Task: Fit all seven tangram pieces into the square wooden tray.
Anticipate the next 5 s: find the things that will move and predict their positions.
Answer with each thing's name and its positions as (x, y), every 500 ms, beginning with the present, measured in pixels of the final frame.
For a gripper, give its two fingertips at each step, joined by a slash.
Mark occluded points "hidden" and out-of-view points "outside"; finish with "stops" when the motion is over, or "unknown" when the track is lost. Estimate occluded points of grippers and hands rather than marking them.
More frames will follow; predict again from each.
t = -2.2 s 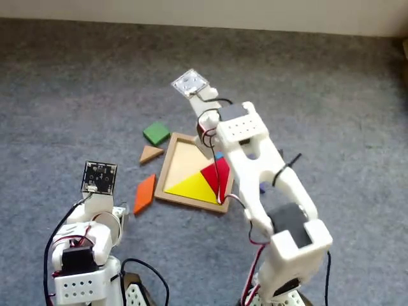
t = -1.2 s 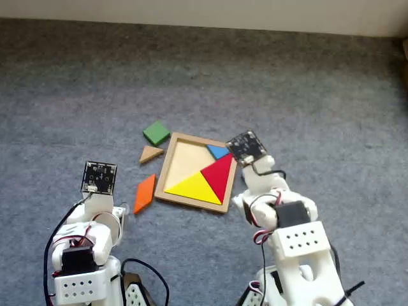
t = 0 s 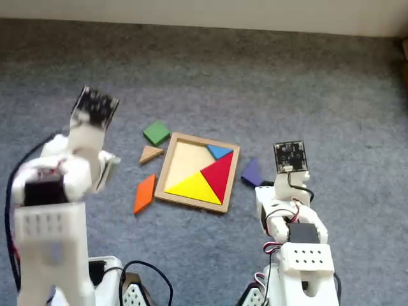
green square piece: (156, 133) (156, 133) (156, 133) (156, 133) (157, 132) (169, 139) (188, 153) (188, 158) (188, 163) stops
left gripper: (96, 180)/(106, 183) (122, 138)/(139, 144) (140, 129)/(159, 139) (145, 129)/(163, 140) (148, 128)/(164, 140) (161, 135)/(177, 148) (178, 145)/(193, 158) (174, 141)/(189, 153) (170, 137)/(184, 147) (180, 142)/(191, 149) (187, 143)/(194, 148)

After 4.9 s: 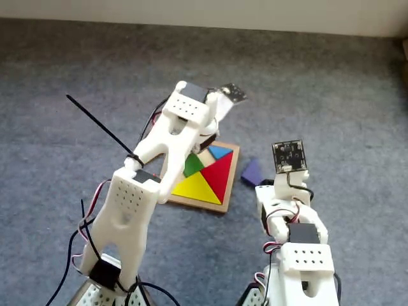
small tan triangle piece: hidden (150, 154) (150, 154) (148, 155) (148, 153) (148, 148) (148, 143) (149, 140) (150, 138) (154, 140) (170, 160)
left gripper: (190, 148)/(198, 152) (173, 126)/(181, 129) (140, 136)/(156, 145) (140, 150)/(155, 160) (141, 152)/(156, 163) (143, 147)/(157, 157) (145, 142)/(158, 151) (146, 139)/(158, 146) (146, 136)/(157, 143) (149, 138)/(159, 144) (164, 158)/(175, 165)

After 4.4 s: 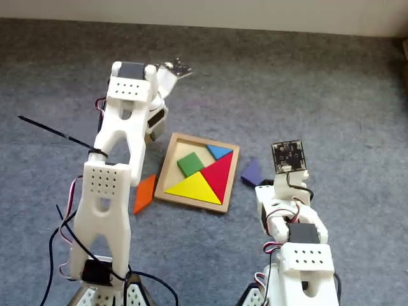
green square piece: (190, 164) hidden hidden hidden (190, 164) (190, 164) (197, 161) (202, 159) stops
small tan triangle piece: (151, 136) (166, 156) (182, 176) (189, 185) (190, 185) (190, 185) (191, 185) (191, 185) (191, 185) (191, 184) (188, 180)
left gripper: (146, 134)/(156, 140) (161, 154)/(171, 161) (177, 174)/(187, 181) (181, 182)/(196, 193) (169, 158)/(180, 165) (168, 158)/(176, 162) (181, 153)/(187, 156) (185, 155)/(191, 158) (182, 175)/(188, 180) (182, 190)/(188, 194) (175, 184)/(182, 187)
right gripper: (263, 198)/(270, 197) (269, 197)/(276, 195) (275, 195)/(283, 193) stops

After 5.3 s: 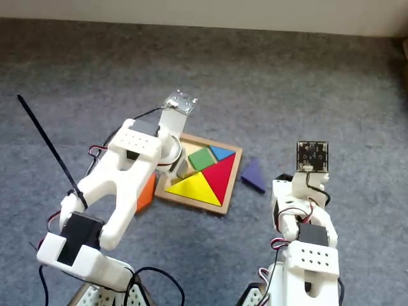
small tan triangle piece: (184, 175) (182, 174) (182, 174) (182, 174) (182, 174) hidden hidden hidden hidden (181, 157) hidden
left gripper: (174, 176)/(182, 178) (169, 173)/(177, 174) (115, 171)/(122, 172) (91, 193)/(99, 191) (87, 196)/(96, 194) (83, 197)/(90, 194) stops
right gripper: (277, 194)/(285, 193) (277, 194)/(285, 193) (273, 200)/(280, 197) (232, 191)/(240, 180) (194, 177)/(205, 166) (168, 189)/(184, 175) (165, 185)/(182, 171) (167, 176)/(184, 165) (173, 168)/(187, 158) (184, 164)/(195, 157) (183, 169)/(192, 162)

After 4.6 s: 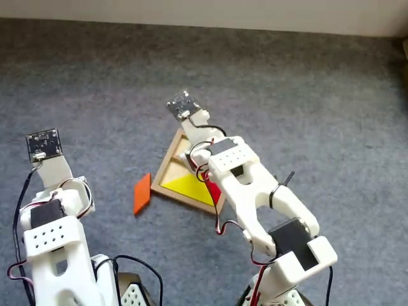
small tan triangle piece: (181, 157) hidden hidden hidden hidden (188, 161) stops
right gripper: (186, 166)/(196, 159) (182, 169)/(191, 163) (178, 172)/(186, 166) (177, 169)/(185, 163) (176, 166)/(184, 161) (184, 155)/(192, 150) (187, 151)/(195, 147) (182, 154)/(189, 150) (177, 157)/(185, 153) stops

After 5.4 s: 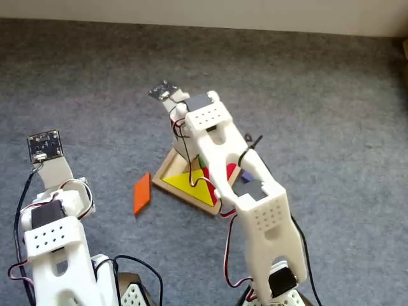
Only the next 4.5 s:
orange parallelogram piece: (142, 194) (142, 194) (142, 194) (142, 194) (142, 194) (142, 194) (142, 194) (140, 193) (132, 188) (145, 168)
left gripper: (82, 198)/(90, 196) (82, 198)/(90, 196) (82, 198)/(90, 196) (82, 198)/(90, 196) (83, 198)/(91, 196) (101, 197)/(115, 194) (121, 195)/(141, 194) (129, 192)/(150, 195) (125, 183)/(143, 188) (140, 162)/(157, 168)
right gripper: (189, 162)/(196, 157) (196, 157)/(203, 154) (208, 151)/(215, 147) (232, 168)/(244, 164) (240, 173)/(258, 168) (243, 179)/(264, 174) (248, 184)/(266, 180) (254, 185)/(266, 178) (254, 185)/(266, 178) (257, 184)/(268, 176)

